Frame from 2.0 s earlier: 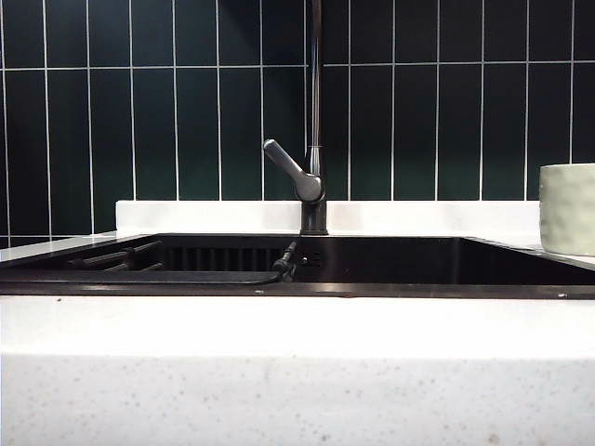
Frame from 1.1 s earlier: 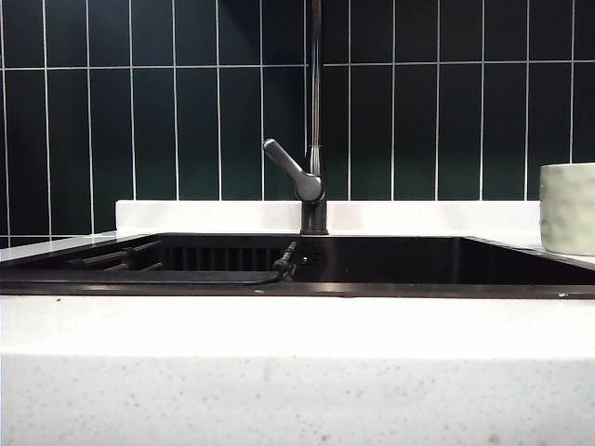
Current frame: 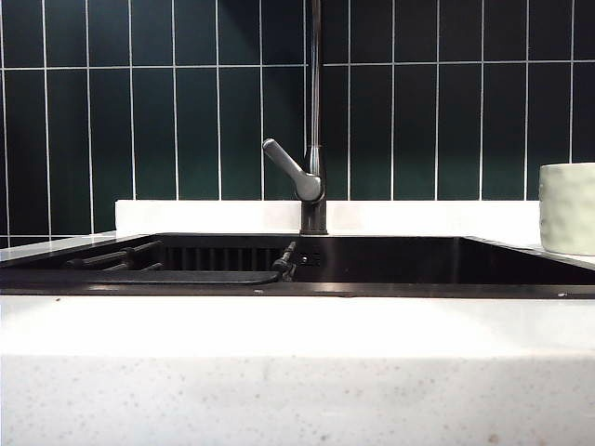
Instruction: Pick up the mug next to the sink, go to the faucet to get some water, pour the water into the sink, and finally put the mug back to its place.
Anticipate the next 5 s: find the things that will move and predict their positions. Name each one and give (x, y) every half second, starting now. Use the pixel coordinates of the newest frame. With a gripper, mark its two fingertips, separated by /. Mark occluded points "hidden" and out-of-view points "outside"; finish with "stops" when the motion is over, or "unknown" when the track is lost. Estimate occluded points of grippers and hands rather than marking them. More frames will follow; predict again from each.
pale green dimpled mug: (583, 209) (583, 209) (583, 209) (583, 209) (583, 209) (582, 208) (581, 208) (581, 208) (573, 207) (569, 207) (561, 207)
robot's left gripper: outside (57, 89)/(71, 86) (92, 125)/(112, 119) (136, 142)/(153, 138) (146, 174)/(163, 169) (150, 170)/(167, 164) (152, 169)/(169, 163) (153, 169)/(169, 163) (153, 172)/(169, 166) (152, 179)/(169, 173) (152, 179)/(169, 173)

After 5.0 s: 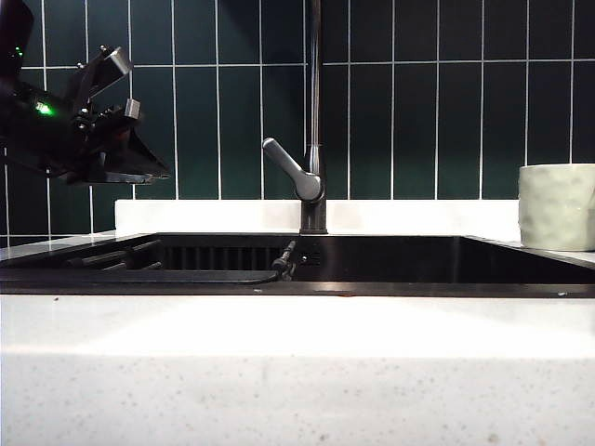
pale green dimpled mug: (561, 207) (553, 195) (531, 142) (413, 104) (354, 76) (340, 70) (322, 44) (324, 46) (324, 47) (325, 49) (328, 59)
robot's left gripper: (152, 179)/(169, 173) (156, 178)/(172, 172) (175, 163)/(189, 157) (207, 164)/(218, 158) (228, 164)/(238, 159) (263, 137)/(273, 130) (267, 138)/(277, 131) (272, 146)/(279, 137) (273, 153)/(280, 144) (267, 157)/(278, 151) (262, 153)/(275, 149)
robot's right gripper: outside outside (587, 122)/(590, 122) (455, 96)/(457, 97) (390, 71)/(392, 72) (385, 65)/(387, 66) (368, 39)/(370, 40) (369, 42)/(371, 43) stops

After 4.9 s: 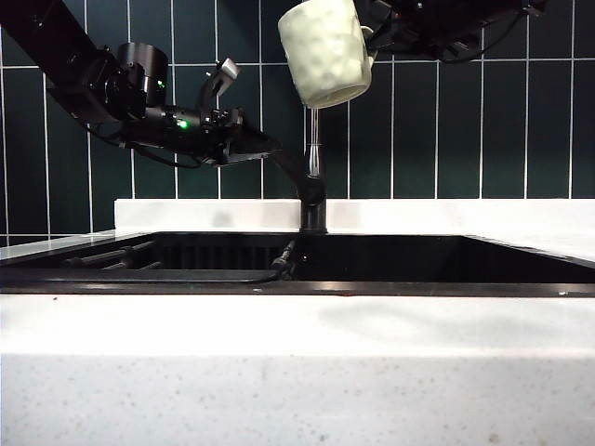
pale green dimpled mug: (326, 52) (331, 77) (372, 116) (404, 148) (419, 153) (431, 150) (434, 152) (504, 146) (553, 163) (554, 190) (563, 203)
robot's left gripper: (265, 153)/(276, 147) (227, 165)/(229, 164) (223, 99)/(225, 99) (205, 21)/(207, 20) (145, 35)/(147, 33) (81, 129)/(84, 127) (42, 59)/(44, 57) (3, 27)/(5, 24) outside/(2, 36) outside/(2, 37) outside/(0, 46)
robot's right gripper: (369, 45)/(371, 46) (372, 50)/(374, 50) (398, 82)/(400, 82) (411, 108)/(412, 107) (422, 117)/(422, 115) (408, 95)/(407, 92) (410, 96)/(410, 94) (554, 99)/(557, 98) outside outside outside

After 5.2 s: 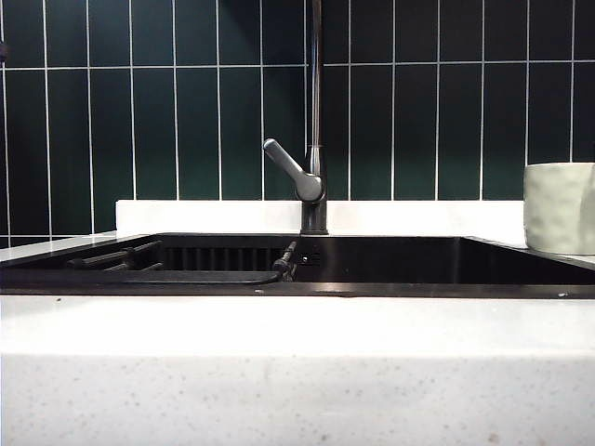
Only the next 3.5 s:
robot's left gripper: outside/(0, 47) (1, 50)/(4, 47) outside outside outside outside outside outside

